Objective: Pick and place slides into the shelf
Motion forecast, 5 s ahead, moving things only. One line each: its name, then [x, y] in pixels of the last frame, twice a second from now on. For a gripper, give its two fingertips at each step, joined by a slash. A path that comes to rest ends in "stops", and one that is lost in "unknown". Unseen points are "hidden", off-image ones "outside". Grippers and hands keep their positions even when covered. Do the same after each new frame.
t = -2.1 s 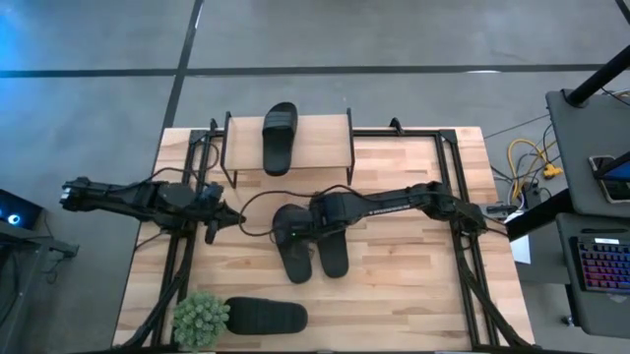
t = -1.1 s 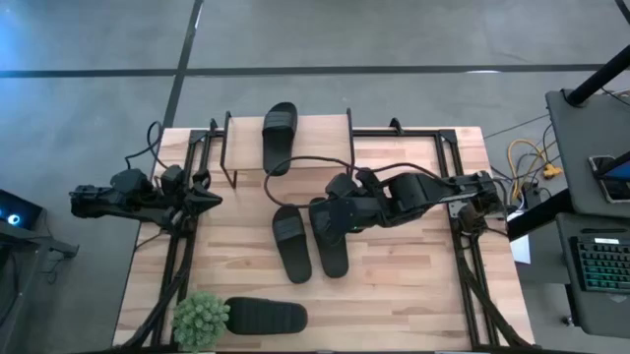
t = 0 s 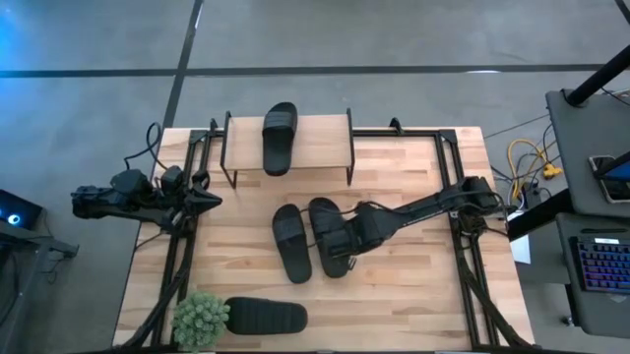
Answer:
black slide sandal: [329, 238] [329, 238] [329, 238] [328, 236] [328, 233] [316, 205] [317, 161] [314, 142] [308, 136] stops
robot's left gripper: [221, 202]/[221, 202] [223, 201]/[223, 201] [224, 200]/[224, 200] [227, 199]/[227, 199] [227, 197]/[227, 197] [228, 197]/[228, 197] [228, 196]/[228, 196] [230, 192]/[230, 192] [230, 187]/[230, 187] stops
robot's right gripper: [348, 236]/[349, 235] [332, 242]/[333, 230] [330, 236]/[330, 223] [328, 220]/[328, 211] [328, 217]/[328, 216] [321, 195]/[321, 195] [325, 139]/[325, 138] [320, 118]/[320, 118] [311, 120]/[312, 119] [311, 124]/[313, 118] [315, 127]/[317, 120]

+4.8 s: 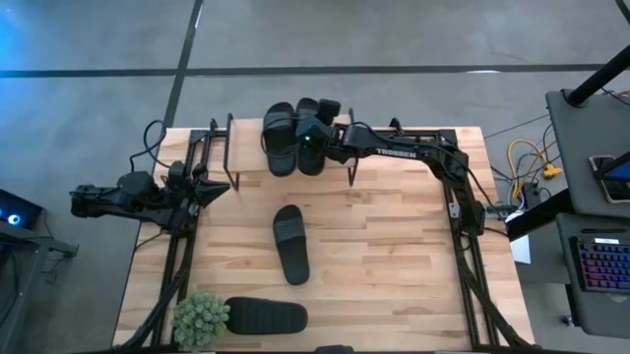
black slide sandal: [310, 137] [314, 137] [317, 138] [317, 138] [317, 138] [317, 138] [317, 137] [315, 139] [311, 144] [308, 150] [306, 152]
black slide sandal: [281, 139] [282, 141] [282, 141] [282, 141] [282, 141] [282, 141] [282, 141] [279, 142] [274, 147] stops
wooden shelf with black frame: [290, 147] [292, 148] [292, 148] [292, 148] [292, 148] [292, 148] [292, 148] [290, 150] [285, 155] stops
robot's right gripper: [314, 126]/[316, 120] [318, 122]/[320, 115] [317, 131]/[319, 125] [309, 130]/[310, 123] [303, 134]/[304, 127] [309, 129]/[310, 122] [314, 123]/[314, 121] [310, 128]/[310, 127] [301, 136]/[301, 135] stops

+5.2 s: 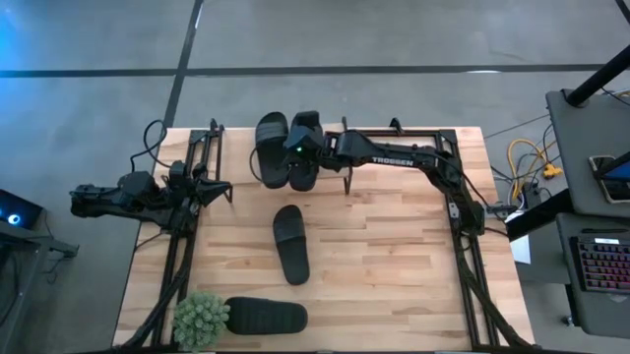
robot's left gripper: [230, 186]/[230, 186] [230, 186]/[230, 186] [231, 188]/[231, 188] [236, 206]/[236, 206] [237, 182]/[237, 182] [253, 176]/[253, 176] [243, 152]/[243, 152] [250, 142]/[250, 142] [256, 140]/[256, 140] [242, 144]/[242, 144] [245, 159]/[245, 159]
robot's right gripper: [297, 141]/[297, 136] [298, 140]/[298, 134] [300, 196]/[303, 191] [302, 226]/[304, 222] [315, 197]/[318, 194] [320, 194]/[323, 191] [326, 188]/[329, 185] [328, 183]/[331, 180] [329, 179]/[332, 176] [325, 187]/[327, 185] [313, 203]/[313, 203]

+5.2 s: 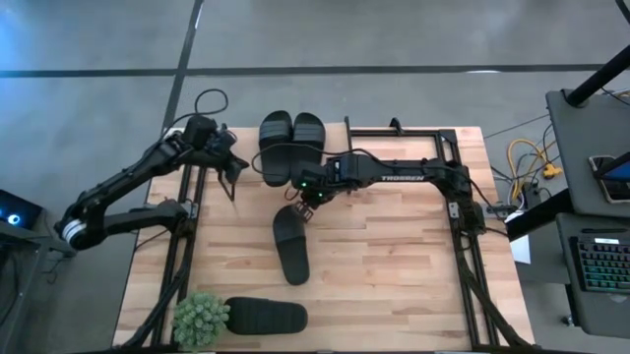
robot's left gripper: [246, 162]/[246, 162] [247, 161]/[247, 161] [248, 158]/[248, 158] [241, 164]/[241, 164] [216, 191]/[216, 191] [221, 192]/[221, 192] [226, 180]/[226, 180] [233, 181]/[233, 181] [230, 183]/[230, 183] [247, 196]/[247, 196] [245, 224]/[245, 224]
robot's right gripper: [305, 199]/[305, 199] [308, 188]/[308, 188] [308, 192]/[308, 192] [308, 193]/[308, 193] [308, 197]/[308, 197] [308, 193]/[308, 193] [309, 192]/[309, 192] [317, 195]/[317, 195] [311, 234]/[311, 234] [304, 242]/[304, 242] [306, 249]/[306, 249]

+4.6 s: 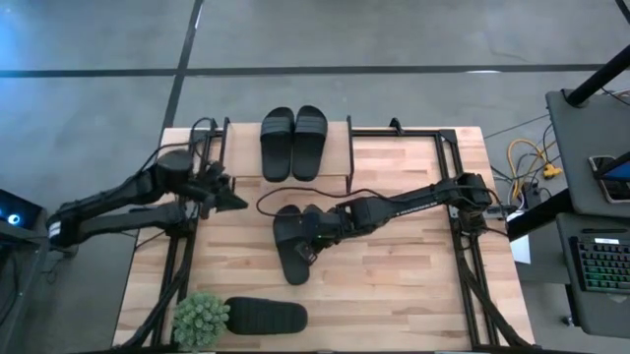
black slide sandal: [291, 245] [291, 245] [291, 245] [291, 245] [292, 244] [294, 243] [296, 241] [303, 241] [311, 240] [320, 240] [323, 235]
robot's left gripper: [248, 204]/[248, 204] [244, 226]/[244, 226] [250, 240]/[250, 240] [257, 242]/[257, 242] [269, 248]/[269, 248] [281, 249]/[281, 249] [284, 246]/[284, 246] [295, 232]/[295, 232] [307, 239]/[307, 239] [316, 234]/[316, 234] [317, 217]/[317, 217]
robot's right gripper: [304, 242]/[304, 242] [307, 254]/[307, 254] [300, 254]/[300, 254] [296, 244]/[296, 244] [295, 235]/[295, 235] [296, 228]/[296, 228] [300, 231]/[300, 231] [322, 232]/[322, 232] [332, 227]/[332, 227] [328, 224]/[328, 224] [326, 224]/[326, 224]

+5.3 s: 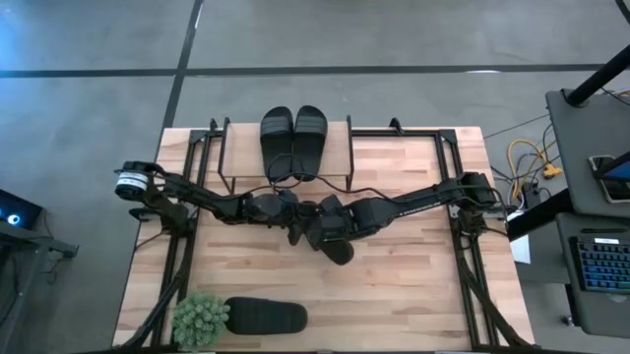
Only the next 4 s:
black slide sandal: [324, 233] [338, 223] [336, 226] [336, 227] [337, 227] [332, 227] [310, 247] stops
robot's left gripper: [316, 216]/[316, 216] [314, 218]/[314, 218] [313, 219]/[313, 219] [313, 224]/[313, 224] [321, 220]/[321, 220] [315, 225]/[315, 225] [296, 237]/[296, 237] [303, 227]/[303, 227] [301, 242]/[301, 242]
robot's right gripper: [325, 225]/[325, 225] [330, 231]/[330, 231] [355, 211]/[355, 211] [353, 221]/[353, 221] [350, 216]/[350, 216] [353, 216]/[353, 216] [352, 216]/[352, 216] [343, 227]/[343, 227] [344, 229]/[344, 229]

